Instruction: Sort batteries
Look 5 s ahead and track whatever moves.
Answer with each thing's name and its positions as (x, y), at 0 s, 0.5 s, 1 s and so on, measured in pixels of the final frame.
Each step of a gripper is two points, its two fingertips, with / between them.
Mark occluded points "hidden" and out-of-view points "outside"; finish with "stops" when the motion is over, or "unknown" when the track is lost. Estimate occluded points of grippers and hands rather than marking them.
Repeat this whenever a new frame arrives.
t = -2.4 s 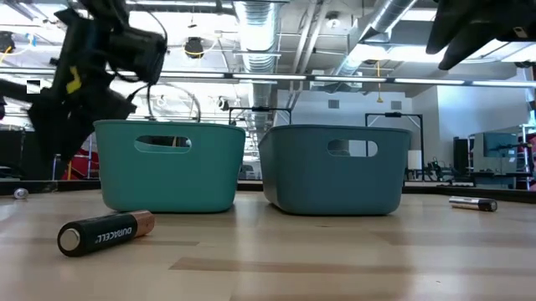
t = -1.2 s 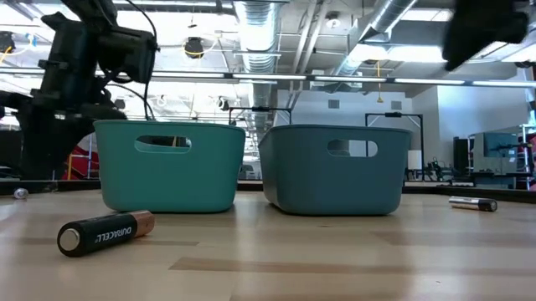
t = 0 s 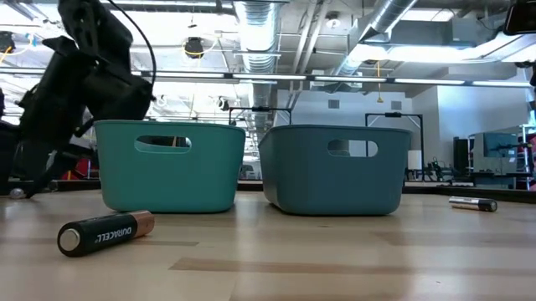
green plastic bin: (169, 166) (174, 166) (177, 166) stops
black and copper battery: (17, 194) (17, 193) (14, 193) (7, 192) (3, 191) stops
robot's left gripper: outside/(18, 198) (1, 202)/(7, 204) (36, 169)/(38, 170) (77, 109)/(77, 109) (94, 132)/(100, 132) (66, 155)/(47, 158) (25, 172)/outside (0, 182)/outside (11, 195)/outside (8, 203)/outside (6, 199)/outside
robot's right gripper: outside outside (531, 79)/(526, 95) (487, 78)/(489, 93) (436, 68)/(439, 84) (415, 68)/(420, 86) (398, 82)/(404, 102) (391, 83)/(398, 103) (388, 77)/(395, 99) (385, 72)/(393, 94) (384, 69)/(391, 91)

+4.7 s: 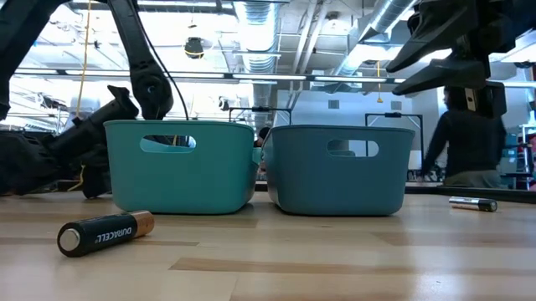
black and copper battery: (3, 191) (3, 191) (3, 191) hidden hidden (1, 193) (1, 193) (1, 193) (2, 193) (7, 191) (37, 173)
robot's left gripper: (4, 201)/outside (7, 199)/outside outside outside outside (15, 198)/(24, 199) (22, 167)/(36, 166) outside outside outside outside
robot's right gripper: (385, 71)/(392, 93) (384, 69)/(391, 91) (384, 68)/(391, 90) (387, 66)/(393, 89) (388, 66)/(394, 88) (390, 70)/(395, 92) (381, 75)/(386, 96) (380, 75)/(384, 97) (379, 76)/(384, 97) stops

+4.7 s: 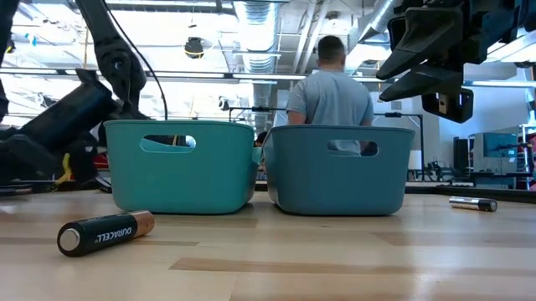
black and copper battery: (10, 191) (55, 162) (180, 99) hidden hidden hidden hidden hidden hidden hidden hidden
silver and black battery: (473, 203) (473, 203) (473, 203) (473, 203) (473, 203) (473, 203) (473, 203) (470, 204) (464, 205) stops
robot's left gripper: outside (27, 173)/(30, 173) (194, 85)/(196, 82) (303, 107)/(305, 104) (311, 171)/(316, 169) (310, 168)/(318, 164) (284, 58)/(291, 52) (210, 22)/(214, 8) (190, 24)/(193, 10) (169, 12)/outside (168, 11)/outside
robot's right gripper: (375, 78)/(380, 99) (374, 79)/(379, 100) (369, 82)/(374, 102) (382, 77)/(385, 98) (420, 76)/(420, 100) (476, 71)/(469, 97) (484, 114)/(483, 130) (481, 172)/(487, 176) (461, 212)/(475, 210) (431, 166)/(443, 173) (472, 204)/(457, 205)

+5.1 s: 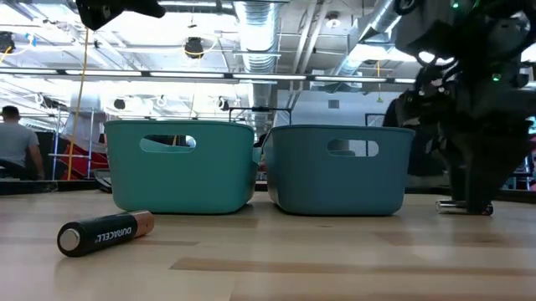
silver and black battery: (465, 207) (477, 205) (421, 105) (276, 89) hidden hidden hidden hidden hidden hidden hidden
robot's left gripper: (167, 13)/outside (151, 10)/outside (113, 9)/outside (86, 15)/(78, 2) (46, 53)/(29, 35) (43, 59)/(22, 46) (45, 51)/(23, 38) (60, 10)/outside outside outside outside
robot's right gripper: (474, 217)/(460, 216) (485, 214)/(484, 214) (457, 114)/(457, 115) (256, 49)/(256, 50) (209, 172)/(210, 172) (193, 174)/(204, 178) (191, 158)/(205, 163) (259, 77)/(268, 81) (437, 83)/(441, 94) outside outside

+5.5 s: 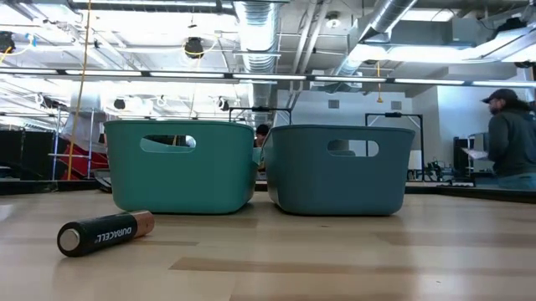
robot's left gripper: outside outside outside outside outside (224, 100)/(225, 99) (214, 189)/(214, 188) (212, 197)/(211, 196) (220, 166)/(220, 162) (197, 61)/(196, 48) (94, 85)/(89, 73)
robot's right gripper: outside outside outside outside outside outside outside (528, 106)/outside (530, 105)/outside (528, 105)/(534, 122) outside

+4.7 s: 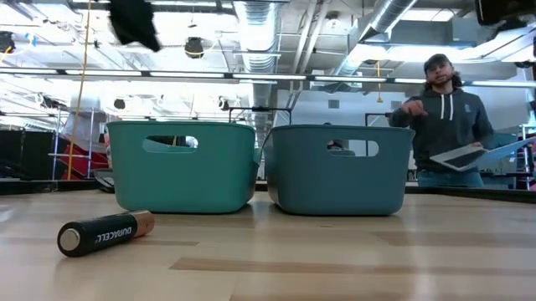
robot's left gripper: (164, 52)/(161, 39) (75, 111)/(69, 101) (80, 113)/(73, 103) (86, 108)/(81, 96) (90, 104)/(84, 92) stops

